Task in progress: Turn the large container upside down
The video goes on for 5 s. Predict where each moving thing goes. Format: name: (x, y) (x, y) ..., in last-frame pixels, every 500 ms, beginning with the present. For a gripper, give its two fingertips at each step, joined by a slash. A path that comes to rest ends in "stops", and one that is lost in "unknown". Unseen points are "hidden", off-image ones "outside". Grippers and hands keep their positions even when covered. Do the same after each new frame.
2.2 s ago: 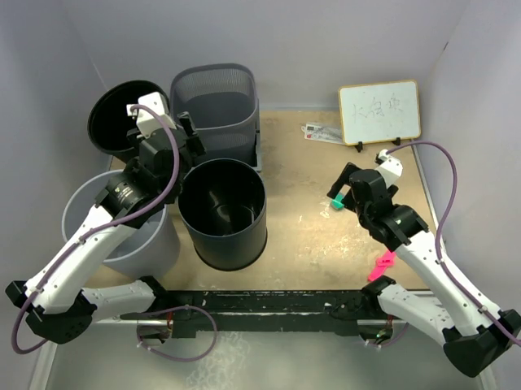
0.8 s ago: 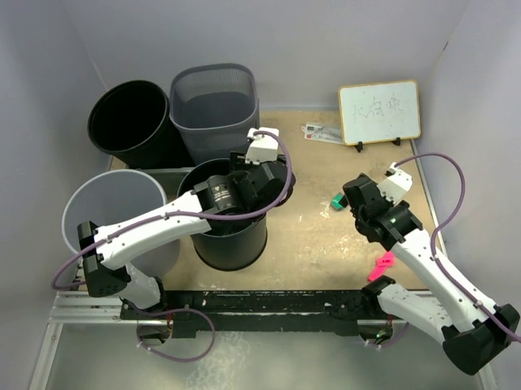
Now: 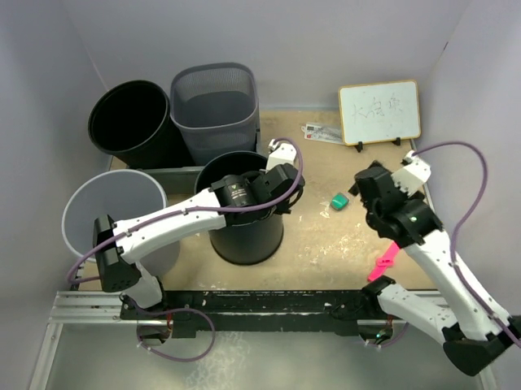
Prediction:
dark blue round bin with deer logo: (240, 206) (297, 202) (303, 208) (296, 215) (297, 214) (318, 202) (344, 193) (360, 182) (392, 154) (376, 149) (367, 146)
robot's left gripper: (284, 198)/(285, 199) (319, 178)/(320, 177) (287, 181)/(288, 180) (258, 201)/(272, 197) (257, 200)/(271, 195) (252, 194)/(272, 191) (246, 188)/(267, 187) (243, 186)/(264, 184) (240, 184)/(261, 182) (241, 189)/(262, 187) (258, 192)/(278, 190)
robot's right gripper: (365, 184)/(393, 203) (404, 161)/(437, 179) (339, 174)/(372, 177) (333, 181)/(361, 188) (334, 196)/(336, 197) (352, 172)/(353, 172) (363, 156)/(364, 156) (392, 133)/(393, 133) (409, 109)/(410, 108) (406, 105)/(406, 105) (366, 104)/(366, 104)

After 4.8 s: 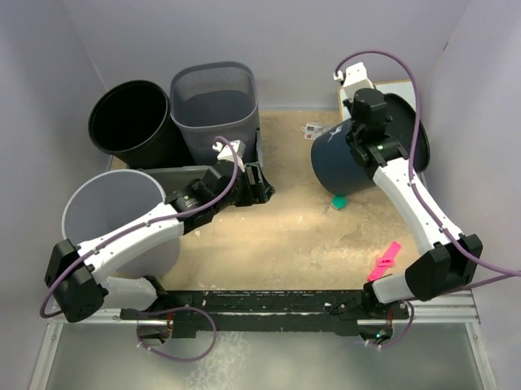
dark blue round bin with deer logo: (370, 146) (369, 148) (372, 150) (376, 152) (389, 151) (401, 157) stops
robot's left gripper: (252, 191)/(272, 190) (269, 195)/(289, 193) (297, 184)/(313, 180) (313, 171)/(323, 166) (330, 186)/(341, 181) (343, 195)/(355, 191) (321, 197)/(339, 197) (256, 162)/(281, 165) (234, 113)/(260, 112) (242, 110)/(266, 111) (184, 116)/(214, 113)
robot's right gripper: (379, 104)/(379, 103) (366, 106)/(366, 106) (381, 116)/(381, 116) (383, 119)/(383, 119) (377, 127)/(377, 127) (373, 144)/(373, 144) (356, 139)/(386, 131) (327, 200)/(354, 192) (324, 203)/(351, 197) (324, 202)/(351, 198) (319, 202)/(346, 197)

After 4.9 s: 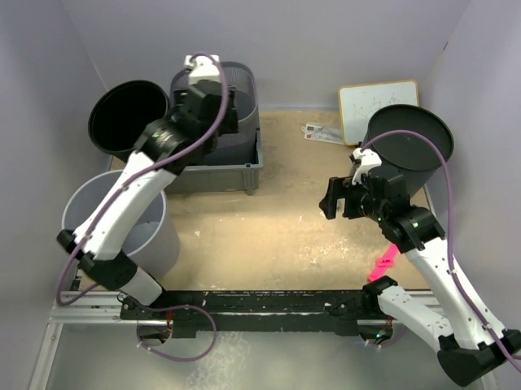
light gray round bin: (121, 225) (121, 225) (139, 222) (190, 211) (314, 244) (294, 248) (290, 247) (283, 244) (275, 241) (277, 245) (276, 246)
robot's left gripper: (198, 115)/(227, 114) (153, 182)/(178, 176) (178, 193)/(179, 192) (239, 201)/(241, 201) (274, 207)/(275, 207) (265, 216)/(266, 216) (240, 213)/(258, 210) (243, 206)/(249, 206) (243, 199)/(246, 199) stops
robot's right gripper: (321, 203)/(349, 199) (315, 199)/(341, 194) (313, 199)/(340, 194) (320, 188)/(348, 184) (322, 179)/(350, 174) (319, 183)/(346, 179) (330, 197)/(359, 199) (332, 238)/(353, 246) (333, 241)/(333, 241) (329, 218)/(329, 218) (326, 243)/(339, 251)

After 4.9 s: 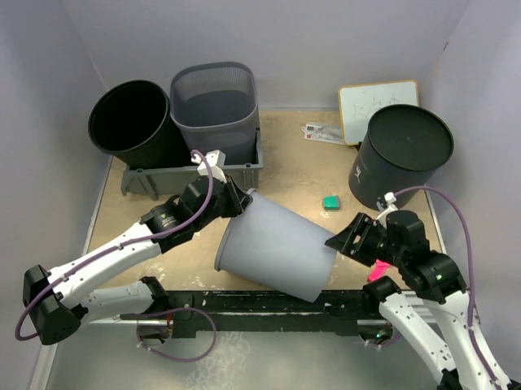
light gray round bin: (276, 246) (275, 242) (282, 233) (290, 237) (276, 255) (281, 254) (283, 253) (302, 247) (324, 245) (350, 238) (383, 232)
pink plastic clip: (384, 262) (384, 262) (384, 262) (384, 262) (384, 262) (384, 262) (384, 262) (384, 262) (385, 262) (391, 263) (416, 272)
robot's left gripper: (246, 200)/(249, 199) (244, 199)/(246, 198) (242, 191)/(245, 190) (248, 208)/(250, 207) (251, 206)/(251, 206) (230, 197)/(236, 197) (224, 227)/(229, 227) (256, 236)/(259, 236) (283, 223)/(285, 223) (308, 220)/(310, 220) (343, 217)/(345, 217)
robot's right gripper: (327, 242)/(340, 249) (320, 241)/(330, 247) (321, 219)/(333, 222) (313, 197)/(321, 195) (302, 210)/(310, 206) (310, 213)/(322, 209) (317, 207)/(317, 207) (339, 198)/(339, 198) (345, 193)/(355, 194) (355, 190)/(376, 192) (372, 182)/(397, 187)

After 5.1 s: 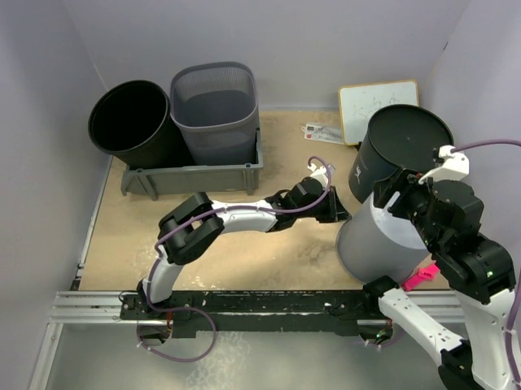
light gray round bin: (392, 230) (404, 230) (418, 228) stops
gray slotted square basket: (216, 117) (216, 117) (216, 117) (216, 117) (216, 117) (214, 116) (210, 112) (219, 101) (249, 101) (260, 139) (274, 200)
black round bin: (139, 130) (139, 130) (139, 130) (139, 130) (139, 130) (137, 129) (135, 130) (146, 131) (166, 130) stops
pink plastic clip: (423, 275) (432, 275) (439, 275) stops
robot's left gripper: (349, 217)/(350, 217) (346, 215)/(352, 215) (364, 233)/(370, 234) (297, 164)/(311, 166) (230, 100)/(250, 101) (250, 110)/(263, 114) (260, 109)/(261, 109) (250, 86)/(252, 87) (266, 77)/(268, 78) (262, 119)/(263, 120) (265, 198)/(266, 199)
robot's right gripper: (375, 182)/(400, 187) (385, 186)/(410, 193) (391, 186)/(417, 194) (391, 182)/(415, 190) (386, 176)/(410, 185) (385, 177)/(410, 186) (383, 180)/(407, 188) (381, 181)/(404, 190) (375, 180)/(398, 189) (379, 179)/(404, 187) (383, 179)/(409, 186)

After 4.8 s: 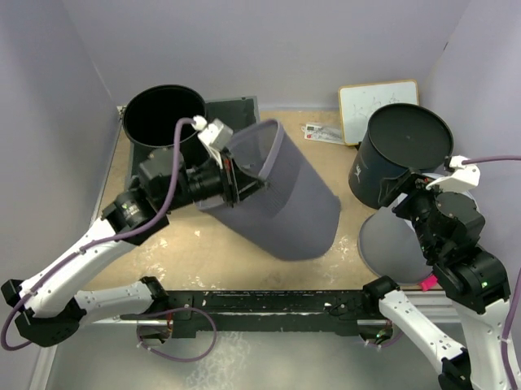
gray slotted square basket: (273, 193) (277, 212) (277, 222) (274, 225) (272, 226) (270, 225) (273, 221) (283, 220) (287, 220) (298, 211) (322, 180)
robot's left gripper: (267, 179)/(268, 180) (256, 204)/(256, 204) (224, 216)/(238, 220) (220, 202)/(229, 204) (215, 204)/(216, 204) (220, 201)/(221, 201) (220, 195)/(221, 195) (238, 215)/(238, 215) (237, 223)/(240, 224) (256, 254)/(262, 256) (283, 205)/(291, 205)
robot's right gripper: (384, 178)/(410, 186) (370, 179)/(397, 184) (328, 204)/(352, 203) (313, 222)/(335, 223) (314, 225)/(335, 229) (311, 228)/(329, 230) (311, 220)/(326, 218) (301, 189)/(313, 184) (306, 185)/(325, 180) (353, 180)/(384, 178) (355, 183)/(387, 180)

